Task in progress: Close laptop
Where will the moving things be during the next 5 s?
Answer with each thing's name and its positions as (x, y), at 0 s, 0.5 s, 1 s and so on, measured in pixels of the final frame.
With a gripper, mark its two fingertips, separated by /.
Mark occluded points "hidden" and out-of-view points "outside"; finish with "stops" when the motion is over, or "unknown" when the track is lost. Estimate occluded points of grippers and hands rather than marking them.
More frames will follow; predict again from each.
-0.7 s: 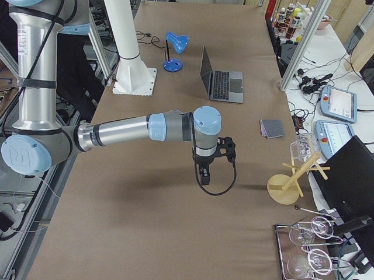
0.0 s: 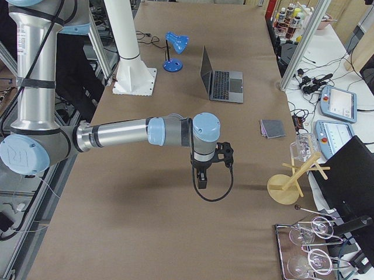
left gripper: (202, 189)/(202, 187) (202, 182)/(202, 181) (202, 176)/(202, 174) (200, 164)/(200, 162) (194, 134)/(194, 132) (188, 104)/(188, 102) (185, 85)/(185, 84) (187, 81)/(187, 80) (188, 77)/(188, 76) (192, 75)/(192, 74) (200, 74)/(200, 72)
right gripper: outside outside outside outside outside outside (201, 27)/(201, 26) (200, 35)/(200, 34) (199, 44)/(199, 43) (201, 46)/(201, 45) (208, 45)/(208, 44)

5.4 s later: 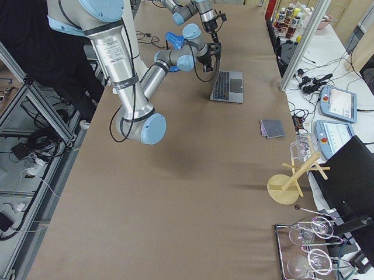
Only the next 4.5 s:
left gripper: (208, 72)/(208, 71) (220, 76)/(220, 75) (228, 83)/(228, 82) (233, 87)/(233, 86) (236, 90)/(236, 88) (230, 107)/(230, 106) (212, 147)/(212, 145) (207, 160)/(207, 158) (204, 170)/(204, 168) (200, 179)/(200, 178)
right gripper: (217, 44)/(217, 43) (226, 51)/(226, 49) (230, 60)/(230, 59) (233, 60)/(233, 58) (237, 41)/(237, 40) (238, 20)/(238, 19) outside outside outside outside

